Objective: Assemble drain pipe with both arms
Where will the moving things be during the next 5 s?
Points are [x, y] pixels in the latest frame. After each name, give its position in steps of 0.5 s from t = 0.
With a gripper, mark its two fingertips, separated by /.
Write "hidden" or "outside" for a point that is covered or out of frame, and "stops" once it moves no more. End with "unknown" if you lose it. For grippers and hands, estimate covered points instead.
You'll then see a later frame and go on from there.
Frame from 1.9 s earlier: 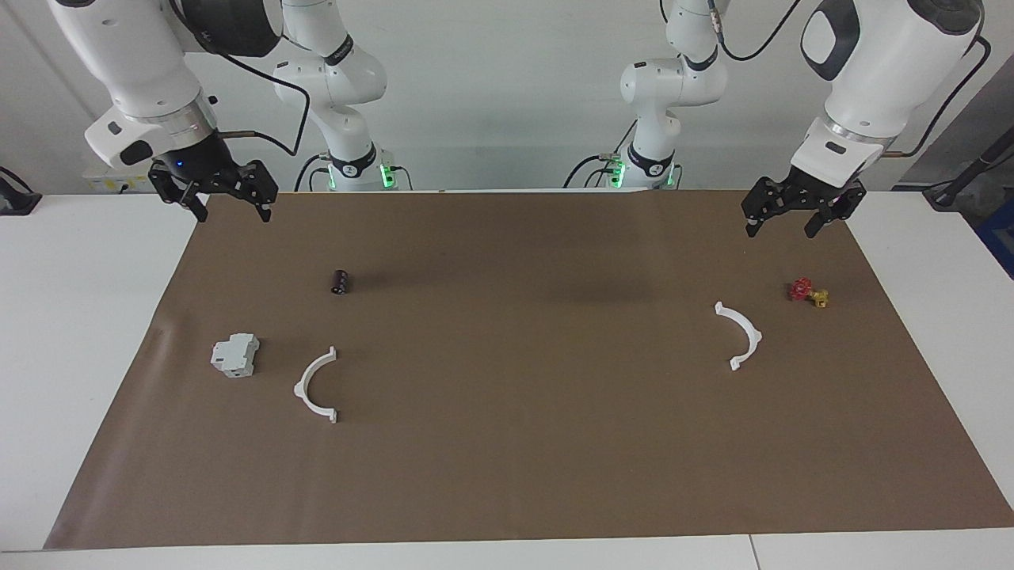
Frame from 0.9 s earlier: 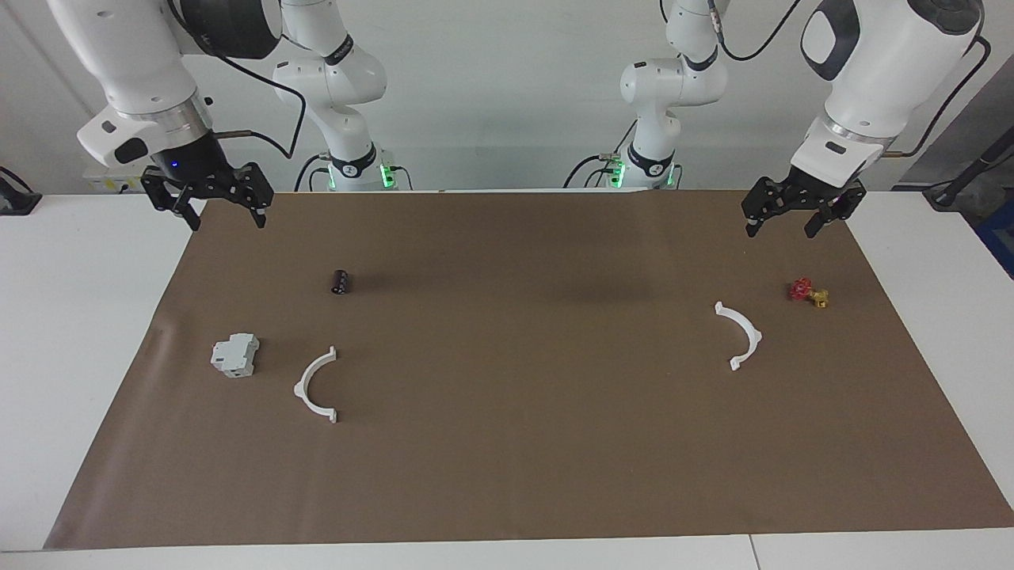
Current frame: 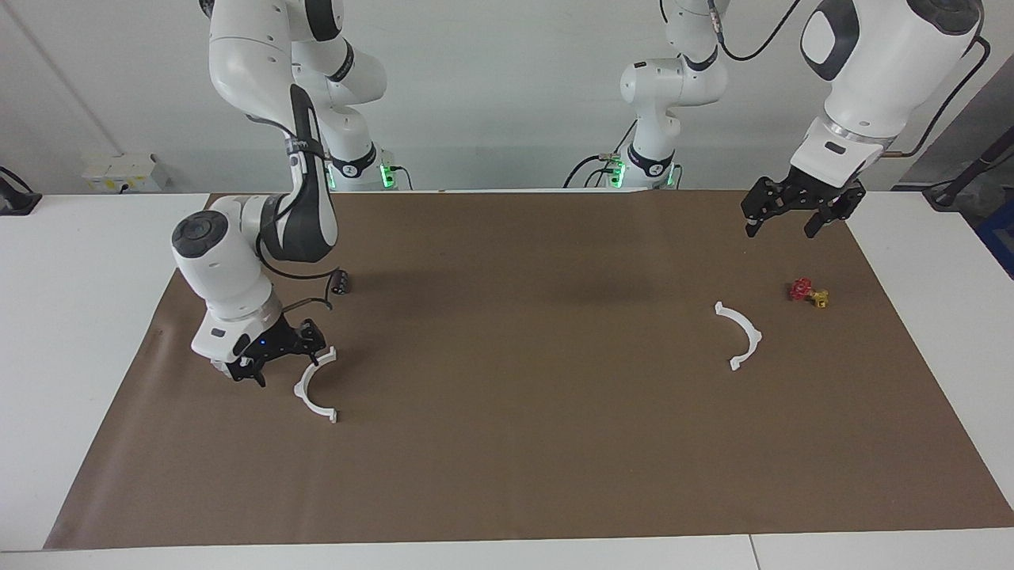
white half-ring pipe clamp: [315, 385] [315, 385] [314, 385] [319, 378] [371, 366] [455, 346] [514, 330] stops
robot's right gripper: [264, 382]/[313, 363] [280, 398]/[322, 380] [289, 396]/[308, 387] [297, 393]/[307, 389] [353, 373]/[363, 371] [436, 348]/[446, 348] [495, 331]/[504, 331] stops

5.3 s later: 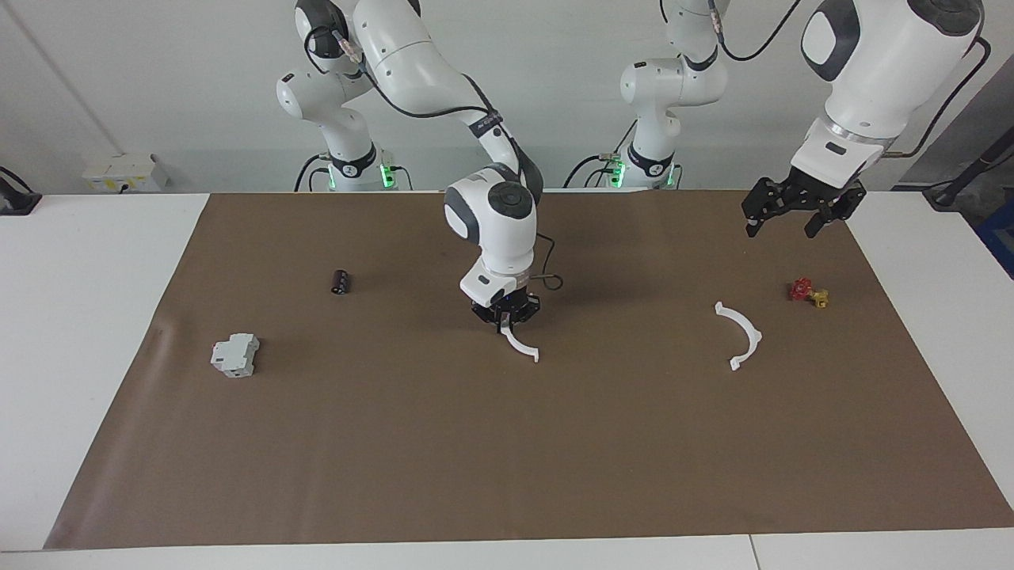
robot's left gripper: [755, 232]/[810, 232] [755, 232]/[810, 232] [754, 234]/[809, 234] [762, 249]/[813, 246] [756, 271]/[803, 267] [750, 285]/[793, 280] [732, 312]/[765, 298] [730, 318]/[761, 303] [723, 321]/[757, 309] [729, 323]/[762, 311] [733, 324]/[753, 316]
robot's right gripper: [499, 331]/[508, 331] [480, 331]/[516, 332] [412, 319]/[462, 321] [299, 290]/[352, 295] [245, 235]/[298, 241] [204, 227]/[257, 230] [182, 203]/[240, 207] [201, 201]/[260, 206] stops

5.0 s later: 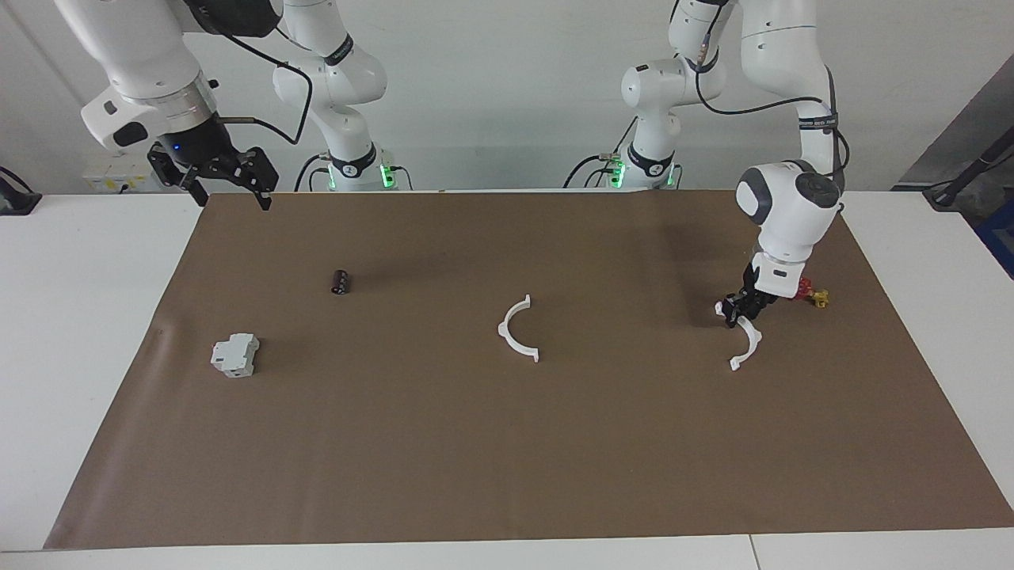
white half-ring pipe clamp: [740, 334] [732, 333] [682, 332] [621, 324] [585, 316] [560, 314] [562, 326] [562, 334] [557, 330] stops
robot's left gripper: [733, 325]/[754, 315] [739, 322]/[742, 321] [686, 325]/[688, 323] [612, 310]/[614, 308] [574, 296]/[576, 295] [557, 301]/[559, 299] [561, 314]/[563, 312] [561, 322]/[563, 320] [558, 319]/[560, 317] stops

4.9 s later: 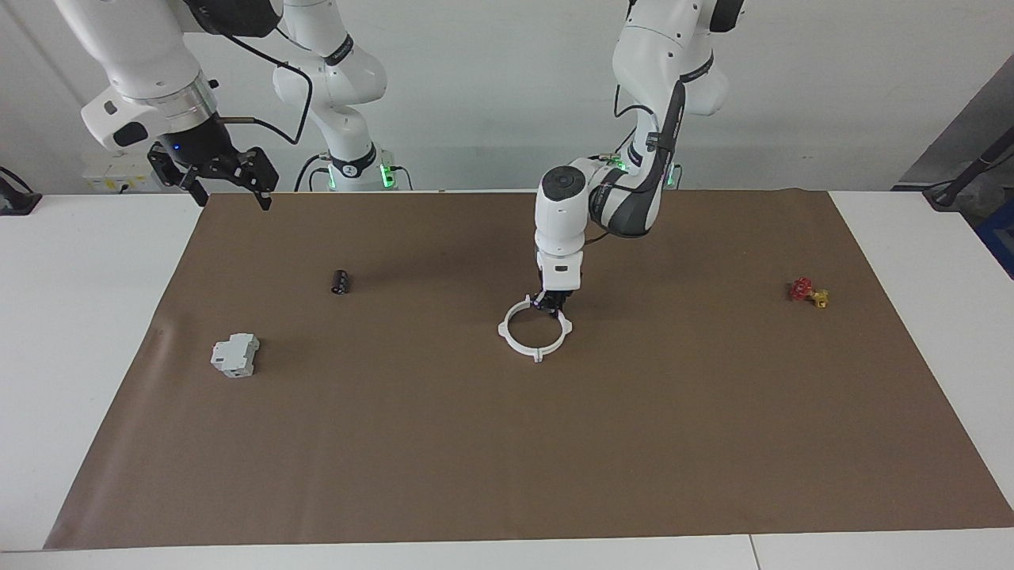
robot's left gripper: [554, 315]/[556, 313] [554, 315]/[556, 313] [553, 315]/[555, 313] [553, 315]/[555, 313] [553, 315]/[554, 313] [552, 315]/[554, 313] [552, 315]/[554, 313] [552, 315]/[554, 313] [546, 320]/[559, 307] [541, 322]/[565, 299] [545, 323]/[570, 298]

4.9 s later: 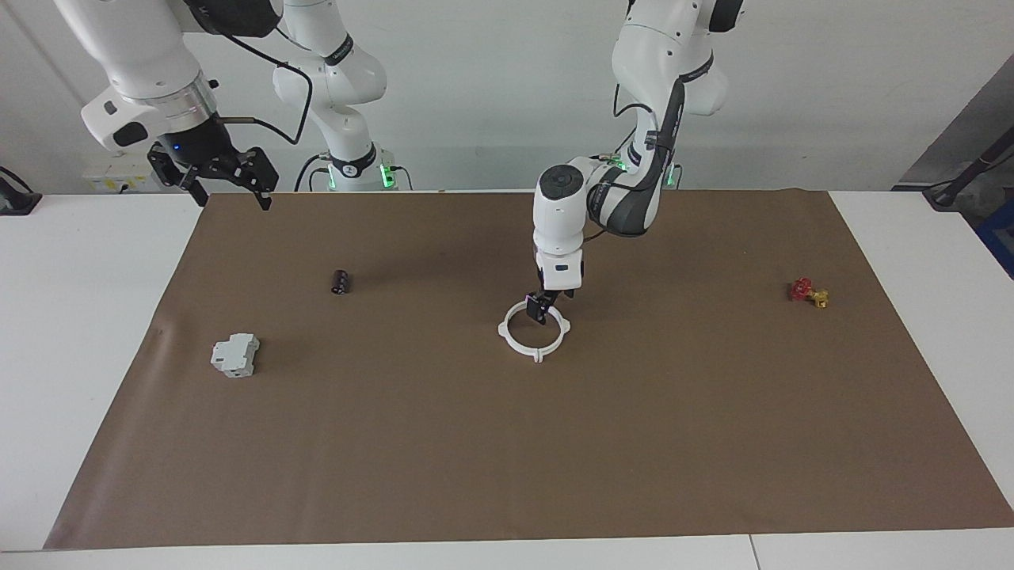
robot's left gripper: [542, 323]/[567, 298] [587, 311]/[617, 285] [681, 287]/[721, 266] [756, 266]/[803, 252] [768, 255]/[816, 245] [789, 249]/[841, 245] [783, 251]/[836, 249] [785, 252]/[837, 251] [780, 258]/[831, 257] [779, 260]/[830, 259] [779, 251]/[831, 250]

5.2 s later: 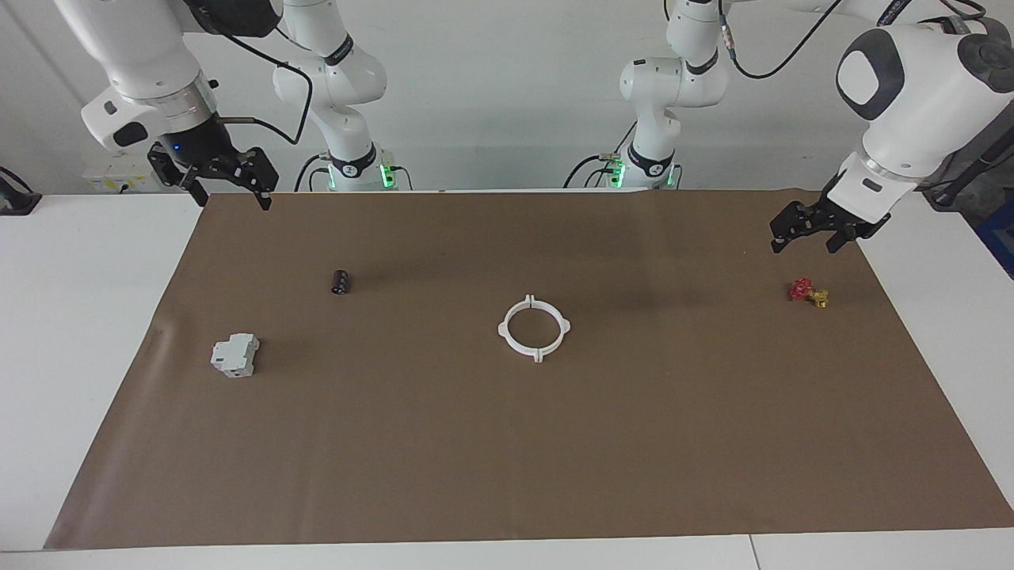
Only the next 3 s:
robot's left gripper: [780, 247]/[831, 247] [779, 237]/[831, 237] [752, 238]/[804, 236] stops

